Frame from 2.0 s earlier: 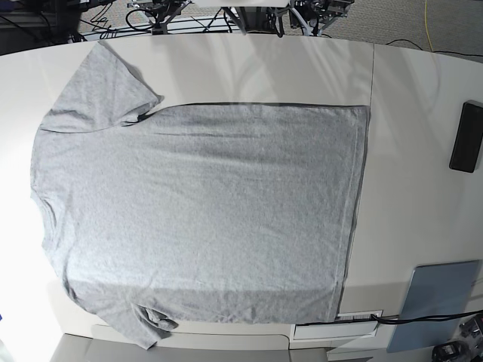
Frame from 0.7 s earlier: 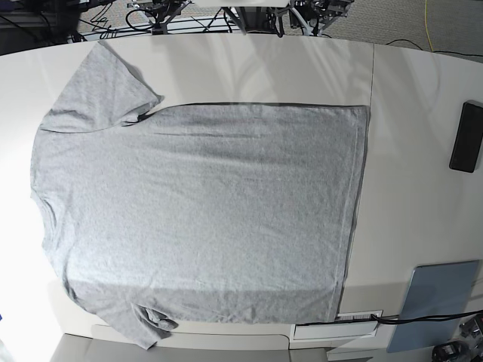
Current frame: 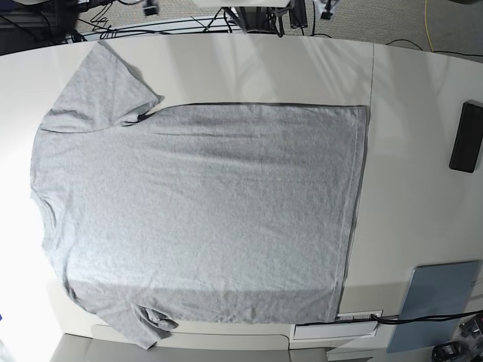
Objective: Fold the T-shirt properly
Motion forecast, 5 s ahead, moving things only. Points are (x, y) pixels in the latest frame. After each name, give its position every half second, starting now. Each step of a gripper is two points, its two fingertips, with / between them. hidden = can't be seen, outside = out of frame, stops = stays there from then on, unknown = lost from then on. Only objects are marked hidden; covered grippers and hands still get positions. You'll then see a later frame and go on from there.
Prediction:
robot's left gripper: outside outside (386, 51)/(376, 43) (370, 110)/(359, 93) (355, 124)/(346, 108) (353, 131)/(348, 120) (349, 122)/(349, 120) stops
robot's right gripper: outside outside (99, 21)/(89, 28) (68, 52)/(59, 60) (58, 55)/(50, 63) (59, 56)/(50, 63) (72, 64)/(62, 77) (53, 71)/(44, 93) (70, 63)/(64, 84) (76, 84)/(69, 105) (85, 87)/(80, 100)

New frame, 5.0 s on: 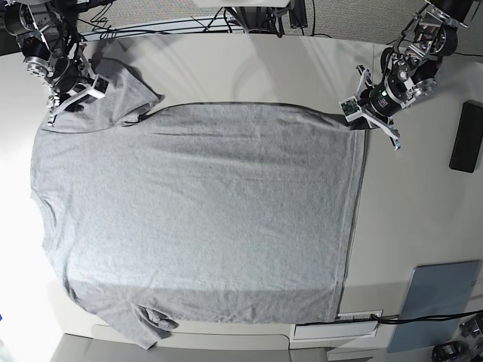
grey T-shirt: (192, 206) (192, 207) (191, 187) (193, 172) (195, 157) (192, 173) (192, 187) (192, 187) (192, 188) (192, 191) (192, 194)
robot's left gripper: (349, 122)/(348, 120) (348, 121)/(348, 119) (347, 96)/(346, 94) (358, 62)/(357, 60) (358, 64)/(356, 62) (363, 104)/(362, 102) (352, 131)/(351, 129) (356, 134)/(354, 133) (353, 144)/(352, 143) (360, 162)/(359, 160) (359, 162)/(357, 160)
robot's right gripper: (85, 87)/(80, 100) (76, 101)/(76, 102) (71, 76)/(71, 77) (68, 38)/(67, 40) (59, 52)/(59, 53) (57, 101)/(56, 103) (56, 126)/(55, 127) (76, 150)/(75, 151) (80, 156)/(79, 157) (77, 173)/(76, 174) (84, 171)/(81, 176)

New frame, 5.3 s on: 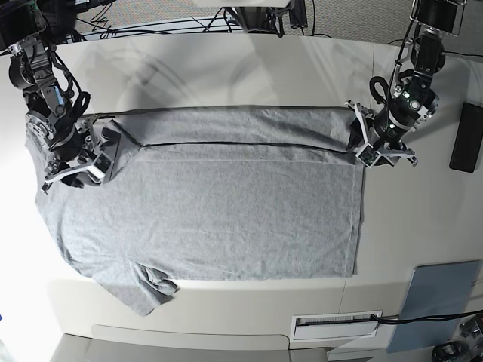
grey T-shirt: (192, 195) (192, 195) (193, 195) (189, 184) (181, 158) (178, 141) (180, 135) (196, 133) (211, 130) (216, 126) (217, 124)
robot's left gripper: (366, 167)/(350, 154) (355, 147)/(354, 147) (347, 149)/(346, 149) (342, 127)/(341, 127) (336, 95)/(336, 95) (330, 60)/(330, 60) (339, 60)/(339, 60) (353, 66)/(353, 66) (372, 68)/(371, 68) (398, 93)/(384, 84) (408, 164)/(391, 159)
robot's right gripper: (86, 168)/(76, 182) (59, 167)/(59, 167) (67, 138)/(67, 138) (67, 115)/(67, 115) (54, 67)/(54, 67) (50, 59)/(49, 59) (32, 64)/(32, 64) (32, 65)/(32, 65) (37, 79)/(37, 79) (43, 123)/(37, 126) (47, 160)/(28, 163)

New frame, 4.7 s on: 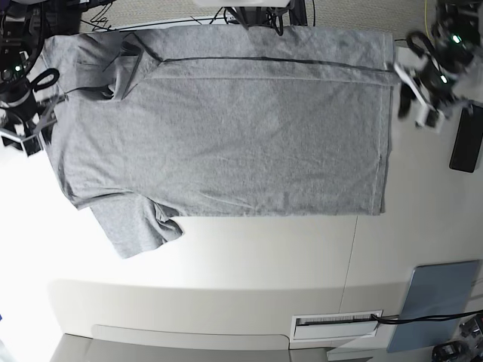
grey T-shirt: (217, 124) (217, 124) (217, 124) (217, 124) (217, 124) (217, 124) (217, 124) (216, 125) (213, 126) (211, 127) (209, 113)
robot's left gripper: (416, 128)/(400, 121) (405, 183)/(389, 180) (389, 213)/(374, 213) (368, 210)/(359, 209) (367, 208)/(365, 208) (367, 205)/(366, 205) (367, 205)/(366, 205) (367, 206)/(366, 205) (367, 209)/(366, 209) (368, 196)/(367, 196) (380, 174)/(379, 173)
robot's right gripper: (49, 137)/(31, 145) (61, 161)/(43, 165) (68, 159)/(50, 164) (67, 163)/(49, 168) (78, 197)/(62, 201) (101, 217)/(85, 219) (108, 213)/(92, 215) (103, 211)/(102, 211) (96, 235)/(96, 235) (88, 226)/(87, 226) (70, 191)/(69, 191)

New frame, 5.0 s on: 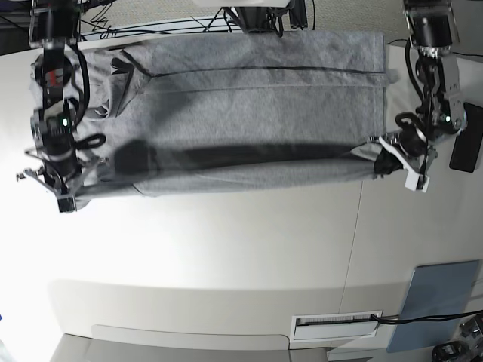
grey T-shirt: (209, 113) (208, 97) (209, 95) (210, 94) (211, 93) (211, 93) (211, 93) (211, 93) (213, 93) (216, 94) (226, 97)
robot's left gripper: (380, 174)/(379, 173) (377, 137)/(375, 136) (374, 117)/(373, 116) (376, 116)/(374, 116) (376, 116)/(374, 116) (395, 117)/(380, 112) (409, 115)/(395, 112) (386, 99)/(374, 98) (369, 101)/(363, 101) (373, 107)/(372, 107) (395, 126)/(393, 126)
robot's right gripper: (70, 191)/(69, 191) (59, 139)/(58, 139) (55, 107)/(54, 107) (53, 98)/(53, 98) (53, 98)/(53, 98) (54, 101)/(53, 101) (52, 112)/(52, 112) (54, 111)/(53, 111) stops

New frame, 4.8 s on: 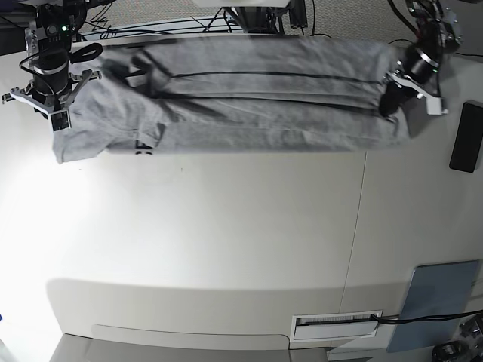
grey T-shirt: (229, 96) (221, 99) (199, 100) (186, 100) (176, 100) (168, 100) stops
robot's left gripper: (389, 117)/(388, 117) (375, 121)/(374, 121) (281, 115)/(279, 115) (214, 122)/(212, 121) (200, 124)/(199, 124) (171, 143)/(150, 129) (198, 125)/(180, 108) (214, 110)/(195, 94) (231, 108)/(212, 93) (184, 82)/(183, 80) (149, 70)/(144, 55)
robot's right gripper: (56, 113)/(56, 113) (52, 126)/(51, 126) (2, 133)/(2, 133) outside outside outside (3, 109)/(3, 109) (24, 73)/(24, 73) stops

